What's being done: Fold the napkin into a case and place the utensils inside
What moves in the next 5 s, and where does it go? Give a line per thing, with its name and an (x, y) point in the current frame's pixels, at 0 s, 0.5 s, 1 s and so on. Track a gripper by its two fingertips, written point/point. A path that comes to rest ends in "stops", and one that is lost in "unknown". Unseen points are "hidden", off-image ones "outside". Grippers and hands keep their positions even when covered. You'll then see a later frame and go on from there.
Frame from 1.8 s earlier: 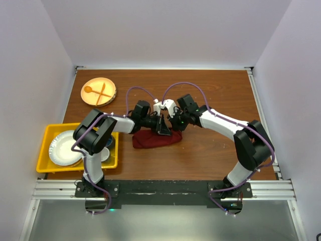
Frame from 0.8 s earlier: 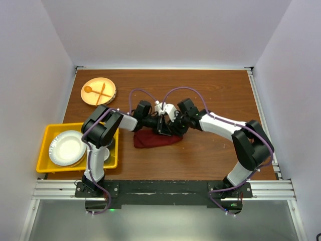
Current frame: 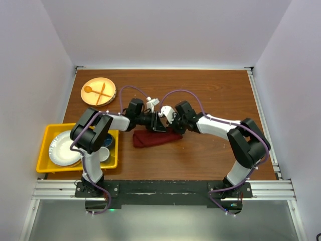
robot's right gripper: (175, 130)/(175, 130) (175, 130)/(175, 130) (175, 130)/(175, 130) (176, 130)/(176, 130) (175, 130)/(175, 130) (174, 131)/(177, 126) (175, 126)/(177, 121) (175, 126)/(176, 125) (177, 127)/(177, 127) (172, 123)/(176, 117) (173, 132)/(177, 122)

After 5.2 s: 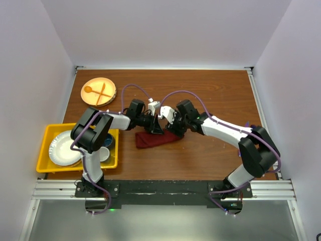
robot's right gripper: (173, 133)/(176, 123) (175, 126)/(175, 125) (175, 126)/(175, 126) (176, 125)/(176, 125) (176, 125)/(176, 124) (178, 124)/(178, 124) (178, 123)/(178, 123) (179, 132)/(179, 132) (176, 127)/(183, 116) (176, 133)/(183, 120) (176, 131)/(182, 118)

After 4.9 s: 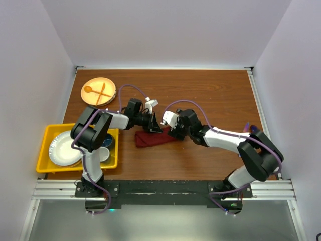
robot's left gripper: (161, 131)/(161, 131) (161, 131)/(161, 131) (161, 131)/(162, 131) (156, 122)/(161, 126) (160, 124)/(165, 129) (165, 128)/(167, 132) (166, 130)/(166, 130) stops
robot's right gripper: (176, 131)/(182, 118) (177, 128)/(178, 125) (177, 130)/(177, 130) (177, 130)/(177, 130) (178, 130)/(178, 130) (178, 130)/(178, 130) (179, 132)/(180, 130) (174, 127)/(178, 121) (177, 133)/(180, 128) stops

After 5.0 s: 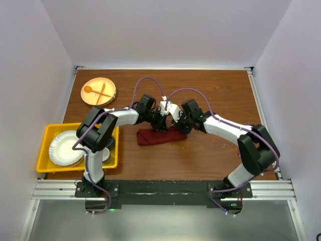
robot's right gripper: (179, 131)/(180, 129) (179, 130)/(179, 130) (178, 131)/(178, 131) (178, 134)/(178, 134) (179, 131)/(180, 129) (183, 126)/(183, 125) (180, 131)/(180, 131) (178, 125)/(181, 125) (176, 128)/(178, 129) (176, 128)/(177, 129) (176, 122)/(183, 120)

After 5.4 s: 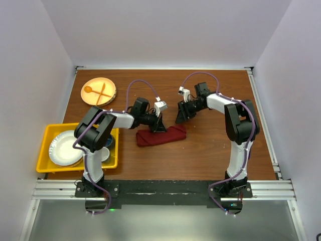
dark red napkin: (161, 136) (161, 136) (161, 136) (160, 136) (160, 137) (160, 136) (159, 136) (159, 134) (160, 128) (160, 122) (159, 118)
robot's left gripper: (166, 130)/(166, 130) (166, 130)/(166, 130) (166, 130)/(166, 130) (166, 130)/(166, 130) (158, 126)/(161, 130) (153, 118)/(154, 130) (159, 123)/(160, 136) (162, 125)/(162, 131) (161, 128)/(161, 128) (159, 113)/(159, 113) (161, 116)/(161, 116)
robot's right gripper: (176, 123)/(180, 121) (171, 127)/(174, 126) (170, 130)/(172, 129) (171, 131)/(171, 130) (170, 131)/(170, 131) (171, 129)/(171, 129) (169, 128)/(169, 128) (169, 127)/(169, 127) (168, 128)/(169, 125) (176, 100)/(183, 93) (174, 103)/(177, 102)

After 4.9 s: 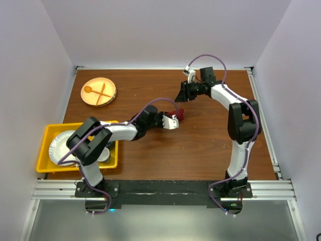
dark red napkin: (160, 117) (159, 122) (160, 126) (160, 127) (161, 128) (163, 127) stops
robot's left gripper: (162, 115)/(162, 115) (161, 124)/(162, 125) (164, 128)/(165, 138) (151, 120)/(152, 121) (148, 131)/(148, 131) (151, 121)/(153, 123) (146, 116)/(147, 116) (150, 115)/(150, 116) (160, 109)/(162, 112) (144, 66)/(157, 78) (139, 91)/(152, 99)
robot's right gripper: (175, 101)/(178, 100) (169, 116)/(170, 115) (171, 122)/(173, 121) (174, 120)/(176, 118) (179, 134)/(181, 132) (175, 136)/(178, 134) (178, 121)/(181, 118) (179, 137)/(181, 134) (172, 143)/(177, 138) (198, 100)/(212, 93) (237, 123)/(254, 123)

